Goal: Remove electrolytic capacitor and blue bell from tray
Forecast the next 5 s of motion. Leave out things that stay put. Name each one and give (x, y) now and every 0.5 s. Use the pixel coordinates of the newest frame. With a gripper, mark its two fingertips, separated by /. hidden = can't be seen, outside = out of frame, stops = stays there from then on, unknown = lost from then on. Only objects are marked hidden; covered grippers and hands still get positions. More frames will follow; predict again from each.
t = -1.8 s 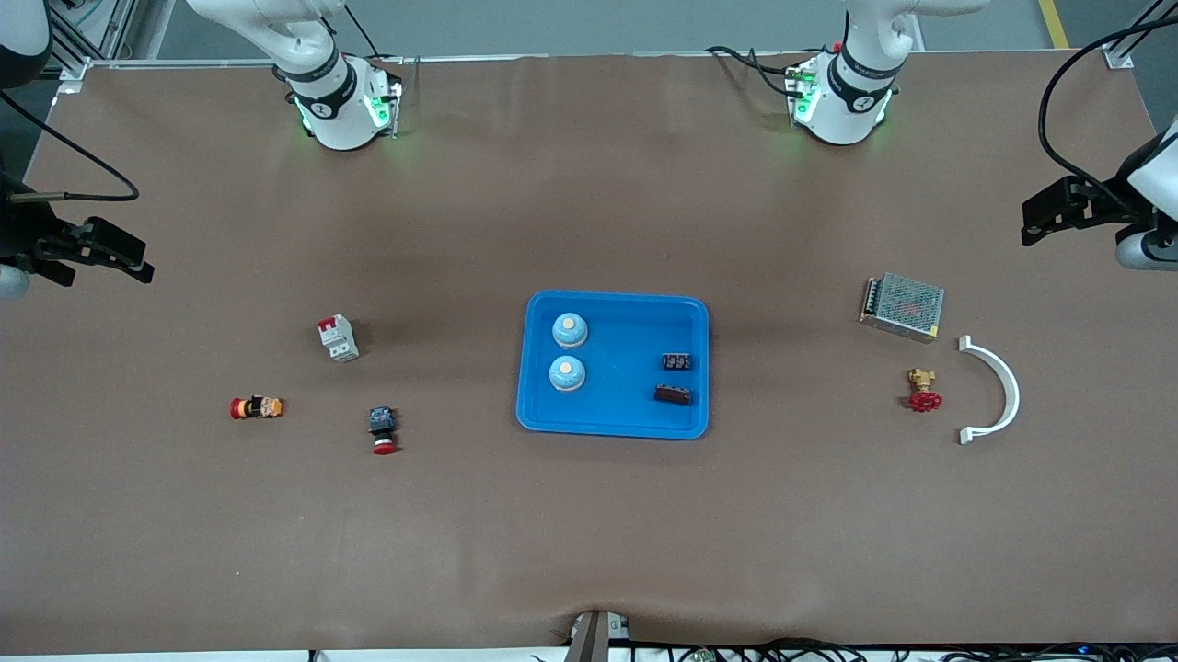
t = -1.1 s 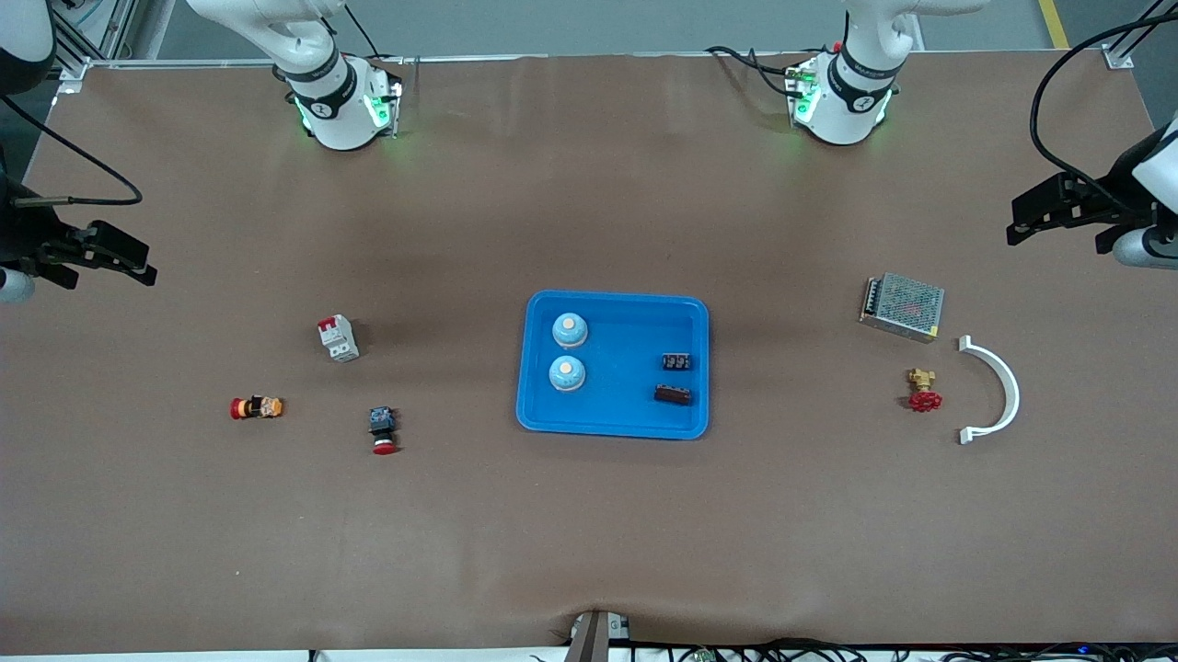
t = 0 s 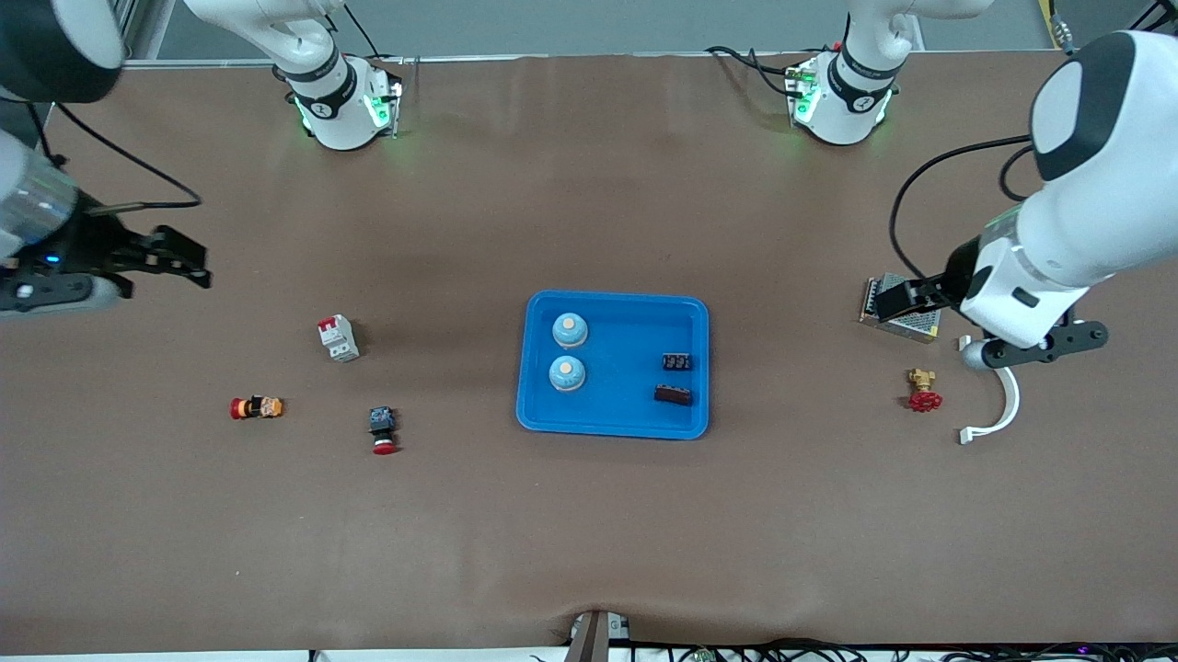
robot's left gripper: (881, 316)/(946, 302) (826, 344)/(872, 304) (794, 363)/(820, 310) (746, 368)/(756, 313) (733, 366)/(738, 314) (705, 375)/(711, 326) (679, 362)/(687, 315) (685, 366)/(691, 319) (688, 372)/(694, 326) stops
robot's right gripper: (134, 291)/(206, 282) (298, 295)/(365, 292) (408, 325)/(469, 324) (488, 338)/(544, 337) (515, 352)/(566, 352) (525, 355)/(575, 354) (535, 362)/(584, 362) (540, 365)/(589, 365) (542, 370)/(590, 370) stops

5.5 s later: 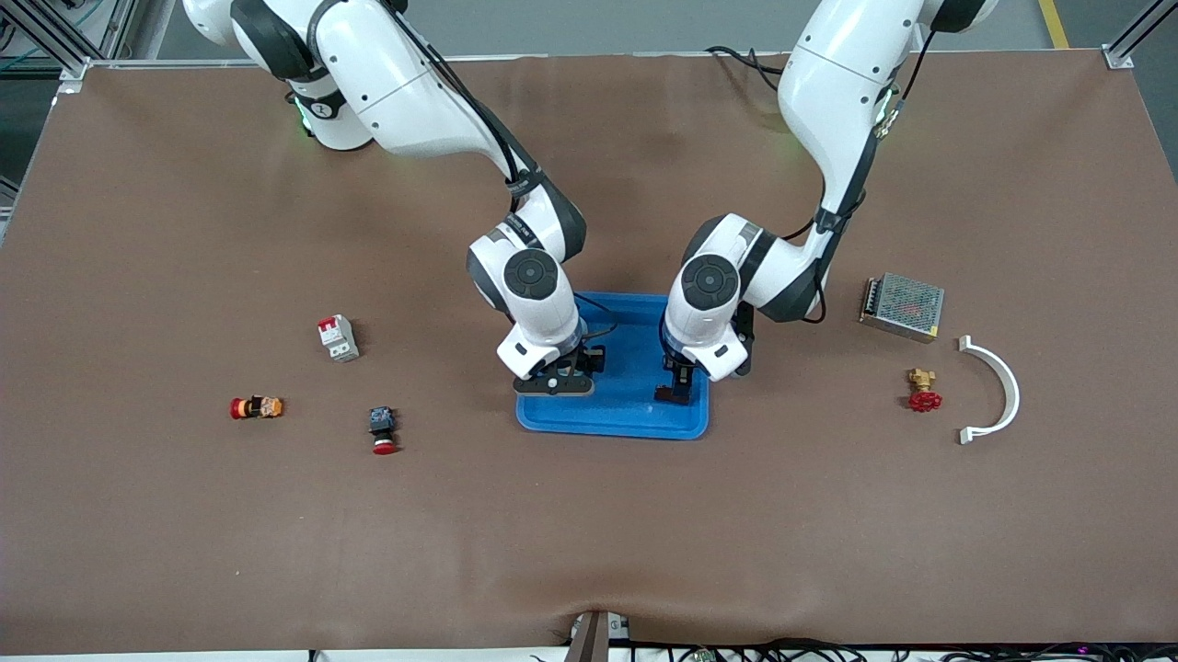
light blue bell: hidden hidden (493, 405) (419, 426) (334, 451) (309, 456) stops
robot's left gripper: (684, 378)/(688, 333) (680, 375)/(684, 330) (680, 375)/(684, 330) (684, 366)/(684, 345) (683, 365)/(683, 349) (693, 358)/(697, 342) (710, 357)/(719, 342) (725, 360)/(738, 347) (772, 358)/(790, 350) (809, 352)/(827, 347) (831, 328)/(849, 326)
robot's right gripper: (554, 376)/(588, 376) (551, 380)/(585, 381) (491, 400)/(529, 397) (384, 443)/(422, 428) (306, 466)/(342, 444) (279, 472)/(313, 446) (274, 465)/(303, 438) (285, 463)/(312, 437) (289, 464)/(315, 438) (280, 471)/(317, 436) (284, 471)/(328, 441)

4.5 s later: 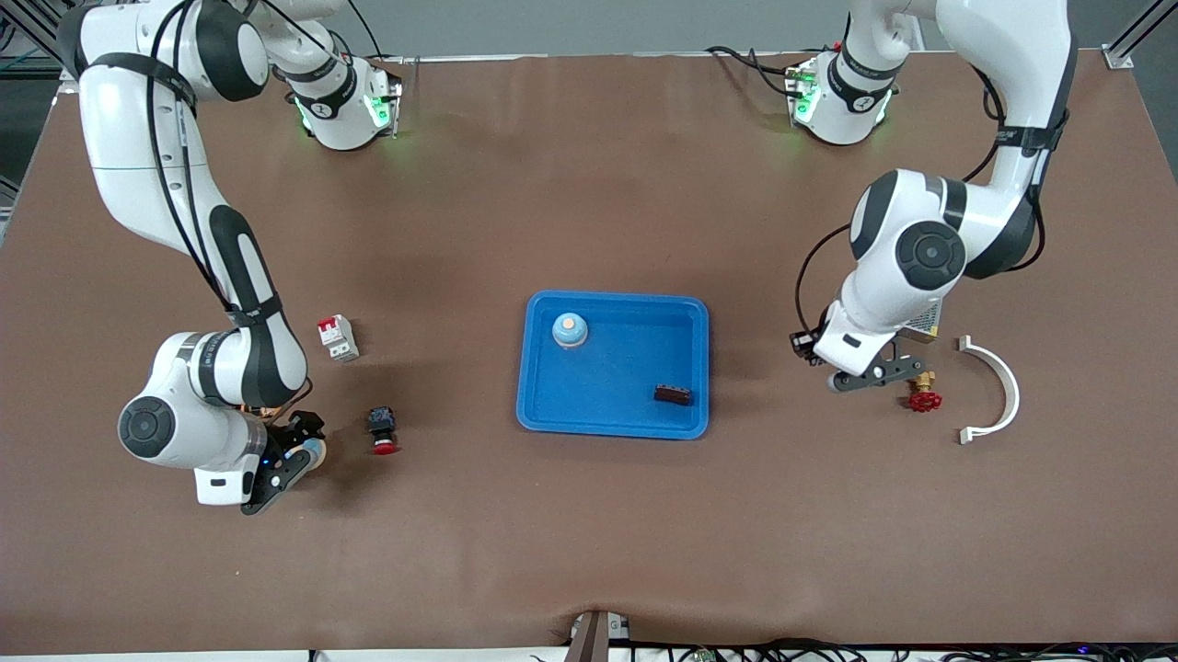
robot's left gripper: (812, 348)/(830, 344) (833, 326)/(850, 325) (842, 325)/(859, 325) (831, 334)/(848, 335) (823, 340)/(840, 341) (822, 341)/(839, 342) (822, 341)/(838, 342) (821, 341)/(838, 342) (811, 341)/(848, 343) (811, 349)/(849, 350) (785, 366)/(825, 358)
robot's right gripper: (279, 473)/(317, 437) (286, 469)/(330, 441) (328, 445)/(379, 430) (429, 401)/(482, 398) (485, 373)/(538, 376) (508, 362)/(559, 365) (517, 350)/(567, 353) (538, 334)/(587, 334) (545, 335)/(592, 335) stops

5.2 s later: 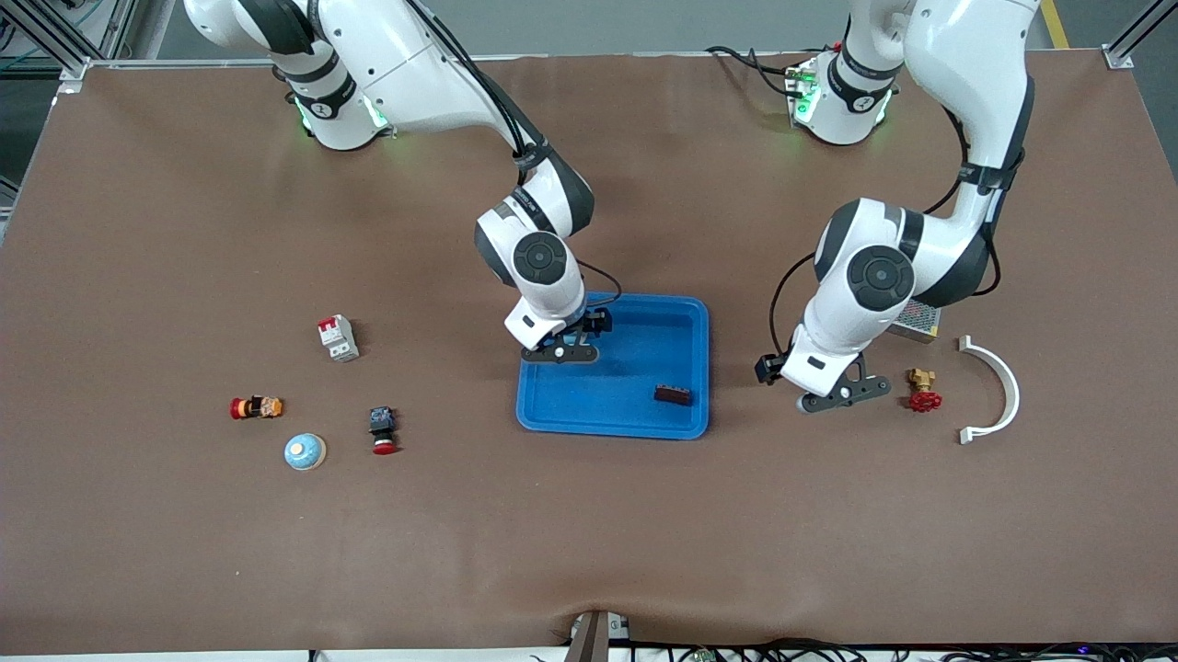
light blue bell: hidden hidden hidden hidden (423, 356) (331, 374) (279, 378) (242, 376) (215, 374) (231, 367) (243, 362)
robot's left gripper: (775, 374)/(818, 363) (758, 382)/(805, 362) (745, 414)/(778, 377) (725, 422)/(743, 377) (711, 415)/(722, 368) (708, 412)/(715, 365) (699, 405)/(707, 360) (691, 403)/(700, 358) (684, 411)/(694, 366) (681, 410)/(692, 366) (676, 406)/(687, 363)
robot's right gripper: (550, 333)/(595, 332) (555, 335)/(588, 335) (554, 337)/(587, 337) (504, 351)/(540, 349) (404, 366)/(443, 358) (309, 384)/(345, 368) (256, 374)/(293, 355) (198, 383)/(232, 360) (194, 386)/(225, 364) (211, 380)/(242, 359) (226, 374)/(256, 354)

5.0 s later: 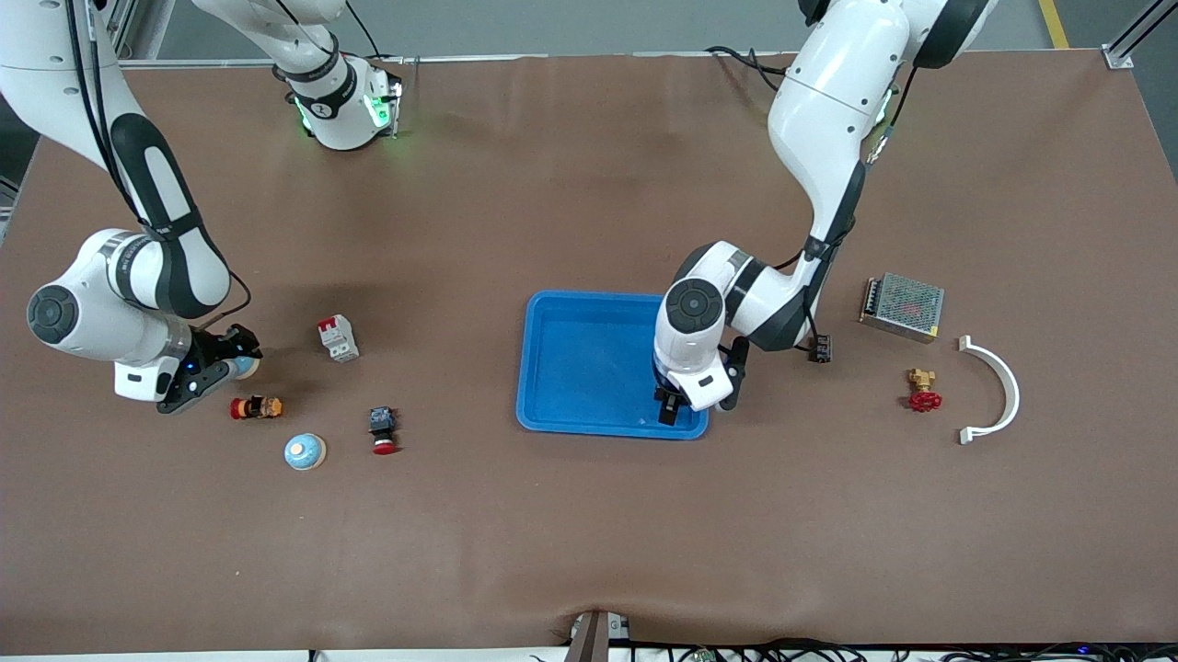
robot's left gripper: (676, 407)/(687, 363) (675, 399)/(683, 369) (677, 393)/(682, 378) (676, 398)/(682, 383) (689, 390)/(698, 375) (719, 377)/(735, 367) (759, 381)/(777, 377) (795, 386)/(814, 384) (818, 385)/(837, 385) stops
robot's right gripper: (226, 374)/(255, 354) (235, 372)/(263, 353) (240, 371)/(269, 352) (245, 371)/(274, 352) (247, 371)/(276, 352) (238, 375)/(278, 349) (227, 382)/(271, 356) (223, 364)/(276, 345) (194, 326)/(254, 311) (144, 280)/(211, 271) (76, 262)/(148, 258)

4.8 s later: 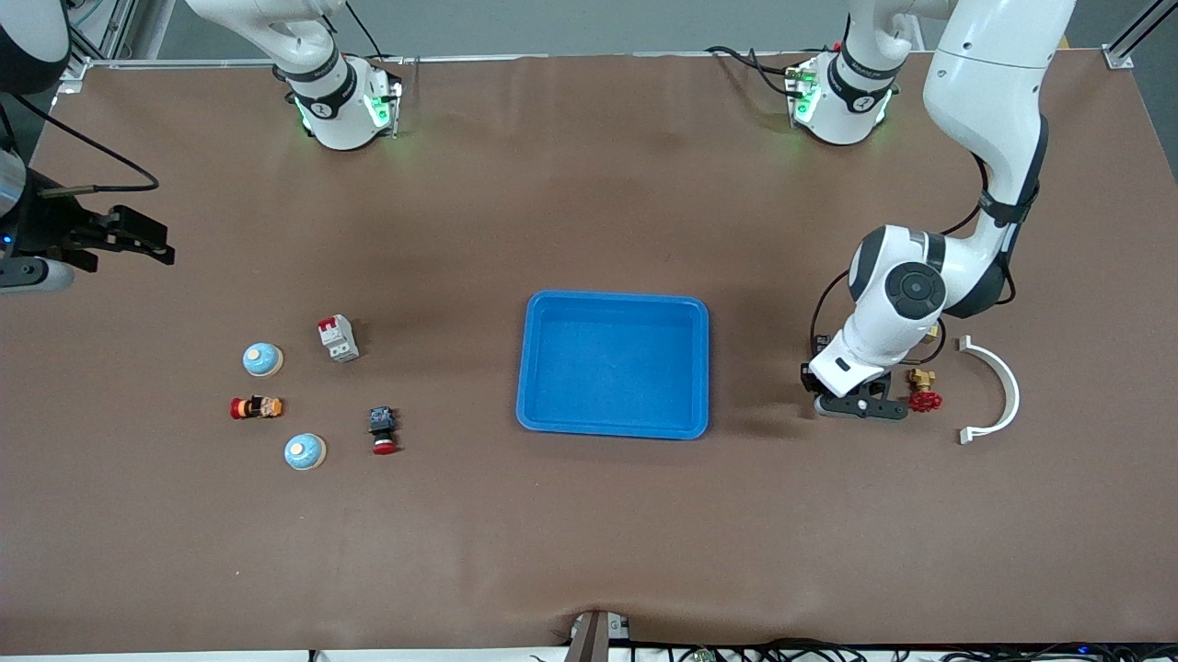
robot's left gripper: (824, 390)/(842, 392) (820, 394)/(837, 396) (818, 396)/(836, 399) (823, 400)/(841, 402) (823, 401)/(841, 403) (817, 401)/(846, 403) (808, 399)/(856, 401) (815, 408)/(864, 407) (865, 418)/(918, 413) (906, 432)/(960, 425) (940, 424)/(995, 416)
robot's right gripper: (99, 265)/(169, 258) (71, 262)/(142, 258) (67, 262)/(139, 258) (57, 261)/(131, 258) (54, 261)/(128, 257) (48, 260)/(123, 257) (39, 259)/(115, 257) stops

